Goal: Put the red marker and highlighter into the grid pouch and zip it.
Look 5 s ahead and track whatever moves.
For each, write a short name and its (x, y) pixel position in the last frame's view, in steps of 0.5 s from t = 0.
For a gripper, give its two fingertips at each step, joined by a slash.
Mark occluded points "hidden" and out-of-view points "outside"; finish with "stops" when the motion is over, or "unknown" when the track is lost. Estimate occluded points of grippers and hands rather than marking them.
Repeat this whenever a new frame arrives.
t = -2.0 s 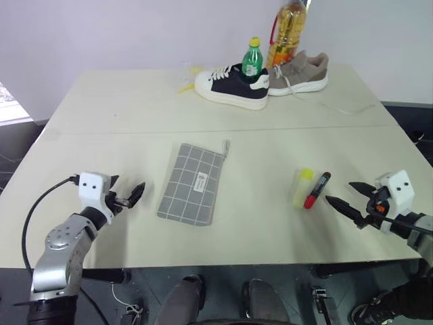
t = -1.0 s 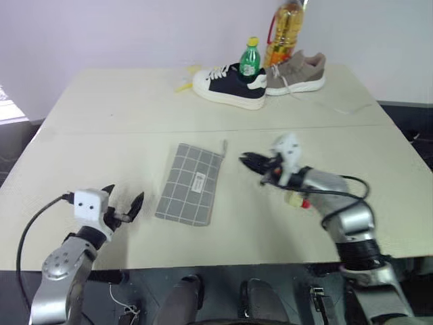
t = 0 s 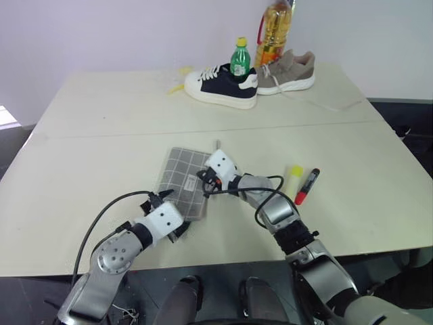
gray grid zipper pouch: (183, 185) (181, 181) (182, 173) (188, 174) (187, 172) (199, 163) (210, 157) (215, 159) (224, 154) stops
left gripper: (174, 190)/(191, 219) (170, 193)/(185, 196) (174, 186)/(183, 187) (178, 188)/(184, 189) (176, 185)/(181, 186) (188, 174)/(193, 174) (198, 168)/(203, 167) (204, 169)/(208, 169) (211, 171)/(215, 171) (211, 168)/(215, 169) (211, 165)/(216, 166)
right gripper: (196, 174)/(199, 171) (200, 171)/(204, 167) (215, 158)/(224, 146) (218, 160)/(229, 143) (216, 159)/(220, 153) (210, 169)/(213, 165) (209, 172)/(211, 167) (212, 166)/(213, 159) (214, 173)/(216, 169) (239, 176)/(247, 168) (264, 179)/(278, 166)

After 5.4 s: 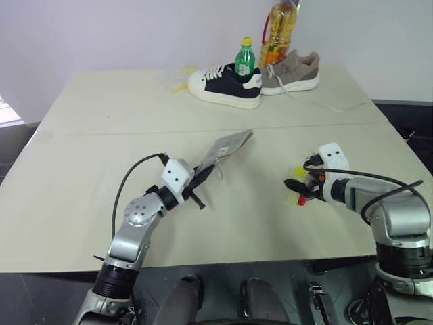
gray grid zipper pouch: (222, 152) (223, 154) (218, 154) (214, 153) (213, 157) (216, 161) (225, 166) (229, 169) (237, 160) (246, 160) (235, 158)
yellow highlighter: (296, 185) (292, 186) (271, 178) (265, 153) (260, 146) (255, 151) (245, 165) (242, 171) hidden hidden hidden
black marker with red cap: (310, 188) (311, 189) (321, 194) (321, 194) (321, 194) (321, 194) (322, 194) (322, 194) (326, 196) (326, 196) (301, 172)
left gripper: (210, 163)/(216, 164) (211, 165)/(216, 167) (206, 165)/(211, 166) (201, 163)/(206, 164) (201, 169)/(206, 170) (203, 173)/(208, 174) (209, 178)/(214, 179) (213, 181)/(219, 183) (221, 171)/(227, 173) (233, 175)/(238, 177) (222, 170)/(227, 172)
right gripper: (283, 181)/(303, 165) (273, 189)/(287, 172) (261, 180)/(271, 167) (260, 157)/(266, 146) (256, 151)/(261, 140) (253, 157)/(256, 145) (243, 171)/(243, 157) (239, 179)/(237, 157) (296, 171)/(316, 146) (313, 200)/(331, 177) (297, 177)/(307, 161)

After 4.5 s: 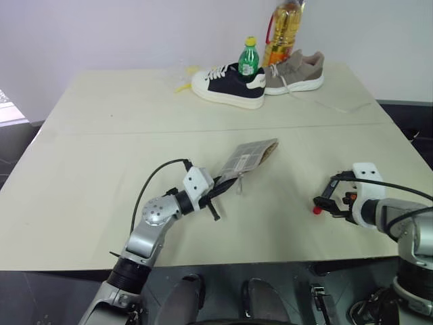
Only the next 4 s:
gray grid zipper pouch: (246, 160) (235, 158) (223, 155) (226, 157) (229, 160) (232, 165) (228, 153) (224, 140) (219, 144)
black marker with red cap: (326, 196) (301, 172) (276, 148) (262, 149) (249, 156) (249, 159) (239, 147) (230, 135) hidden
left gripper: (233, 175)/(238, 177) (222, 170)/(227, 172) (211, 165)/(217, 166) (212, 167)/(217, 169) (216, 172)/(222, 174) (218, 173)/(223, 174) (215, 159)/(220, 160) (212, 144)/(217, 145) (208, 148)/(213, 148)
right gripper: (313, 200)/(331, 177) (297, 177)/(307, 161) (281, 154)/(284, 145) (269, 152)/(271, 145) (250, 159)/(248, 150) (254, 159)/(250, 130) (241, 151)/(240, 133) (227, 143)/(229, 136) (239, 131)/(242, 127)

